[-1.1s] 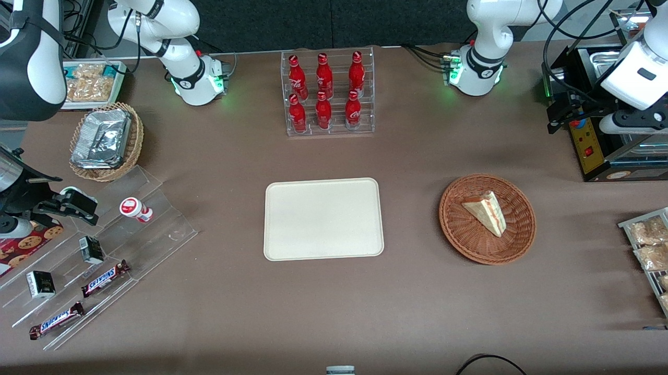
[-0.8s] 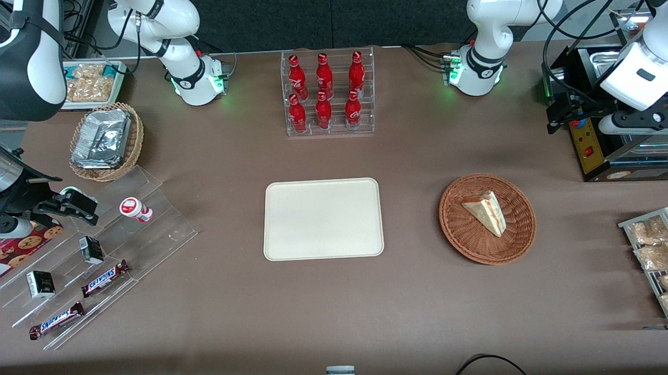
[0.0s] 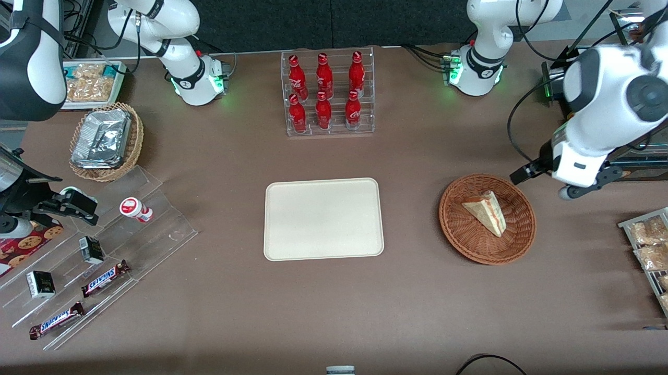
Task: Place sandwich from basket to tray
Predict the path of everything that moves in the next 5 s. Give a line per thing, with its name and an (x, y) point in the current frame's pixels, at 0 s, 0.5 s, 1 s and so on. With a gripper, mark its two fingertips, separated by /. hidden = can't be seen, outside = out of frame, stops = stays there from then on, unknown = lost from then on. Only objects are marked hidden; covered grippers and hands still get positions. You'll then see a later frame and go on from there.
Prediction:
triangular sandwich: (486, 213) (486, 213) (486, 213) (486, 213) (483, 211) (438, 209) (377, 207) (354, 213) (334, 219) hidden hidden
gripper: (515, 181)/(545, 167) (499, 200)/(521, 182) (486, 214)/(507, 197) (480, 215)/(493, 204) (484, 212)/(490, 208) (442, 199)/(449, 198) (373, 188)/(379, 188) (337, 198)/(342, 198) (329, 210)/(334, 211) (327, 216)/(332, 216) (320, 220)/(342, 219)

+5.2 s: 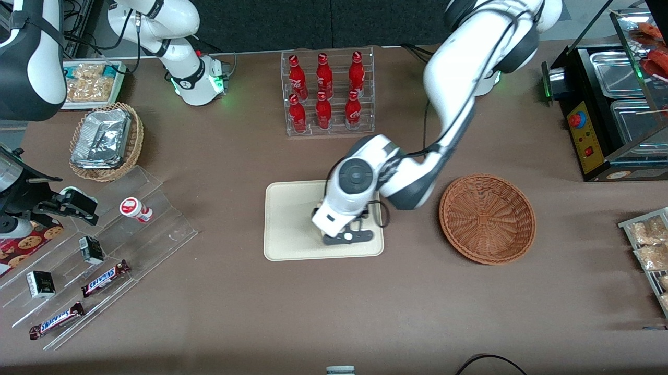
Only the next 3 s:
gripper: (323, 222)/(352, 219) (390, 210)/(423, 208) (471, 177)/(505, 177) (525, 131)/(565, 130) (548, 140)/(594, 139) (538, 140)/(584, 141) (544, 140)/(591, 139)

